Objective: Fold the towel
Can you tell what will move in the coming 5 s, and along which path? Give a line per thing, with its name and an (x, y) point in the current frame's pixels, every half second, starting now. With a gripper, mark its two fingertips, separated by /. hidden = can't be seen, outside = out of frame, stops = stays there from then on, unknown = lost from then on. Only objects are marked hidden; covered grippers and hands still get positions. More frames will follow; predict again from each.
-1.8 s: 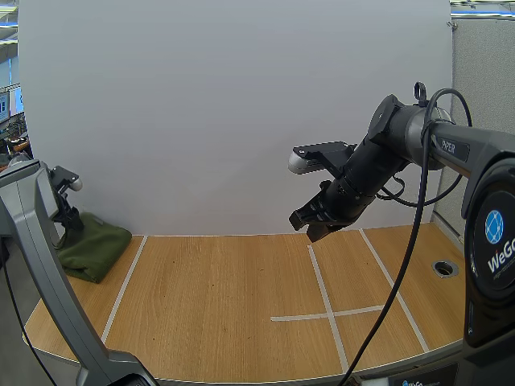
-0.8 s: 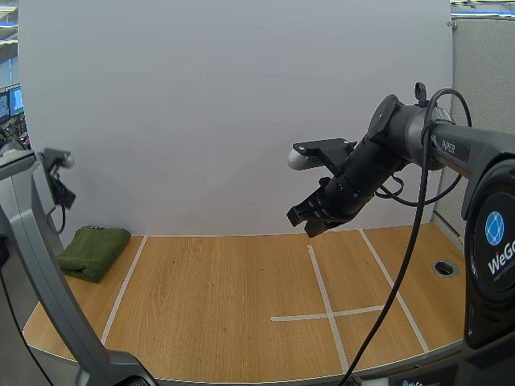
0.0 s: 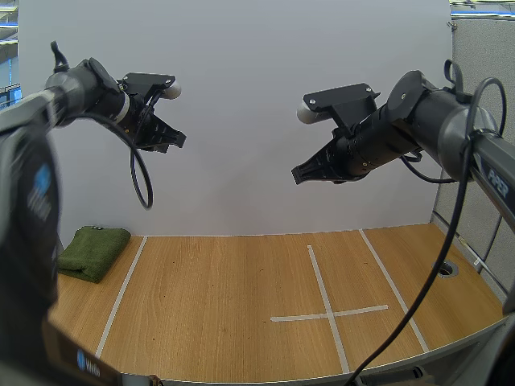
robot's left gripper: (166, 146)/(166, 146) (147, 136)/(147, 136) (139, 129)/(139, 129) (119, 149)/(119, 149) (160, 180)/(160, 180) (161, 194)/(161, 194) (158, 199)/(158, 199) (157, 202)/(158, 202) (153, 206)/(153, 206) (119, 192)/(119, 192) (108, 217)/(108, 217)
robot's right gripper: (320, 174)/(320, 174) (311, 172)/(311, 172) (362, 76)/(362, 76) (383, 80)/(383, 80) (389, 145)/(389, 145) (369, 178)/(369, 178) (368, 180)/(368, 180) (362, 239)/(362, 239) (349, 287)/(349, 287) stops

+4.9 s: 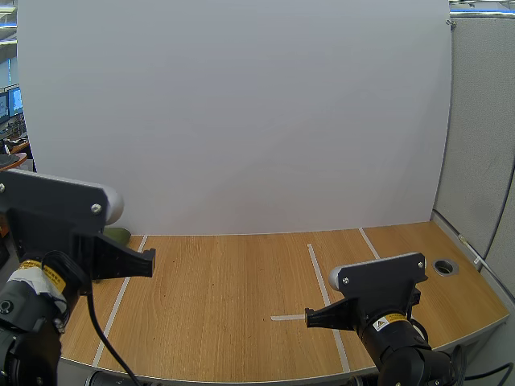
robot's left gripper: (105, 212)/(105, 212) (103, 230)/(103, 230) (93, 235)/(93, 235) (134, 255)/(134, 255) (139, 273)/(139, 273) (145, 285)/(145, 285) (138, 285)/(138, 285) stops
robot's right gripper: (348, 288)/(348, 288) (348, 288)/(348, 288) (348, 288)/(348, 288) (348, 288)/(348, 288) (348, 288)/(348, 288) (348, 288)/(348, 288) (348, 288)/(348, 288) (340, 288)/(340, 288) (340, 295)/(340, 295) (360, 295)/(360, 295) (361, 296)/(361, 296)

